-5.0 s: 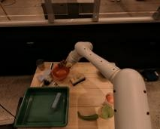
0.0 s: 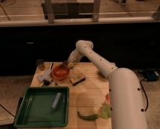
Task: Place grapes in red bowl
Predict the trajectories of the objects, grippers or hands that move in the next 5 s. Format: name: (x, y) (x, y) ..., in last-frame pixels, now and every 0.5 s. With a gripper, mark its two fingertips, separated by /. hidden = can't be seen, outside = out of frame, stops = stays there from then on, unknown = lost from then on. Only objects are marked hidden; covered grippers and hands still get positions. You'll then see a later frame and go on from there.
dark purple grapes: (64, 65) (64, 65) (64, 65) (63, 65) (63, 65) (64, 67) (65, 70) (66, 73) stops
robot's right gripper: (67, 67)/(67, 65) (67, 67)/(67, 65) (67, 67)/(67, 65) (67, 67)/(66, 65) (66, 67)/(66, 65) (67, 71)/(67, 62) (67, 72)/(66, 60) stops

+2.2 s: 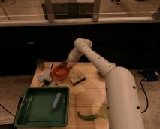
dark purple grapes: (63, 65) (64, 68) (65, 71) (65, 73) stops
robot's right gripper: (66, 69)/(66, 64) (68, 72)/(67, 60) (67, 72)/(66, 60) stops

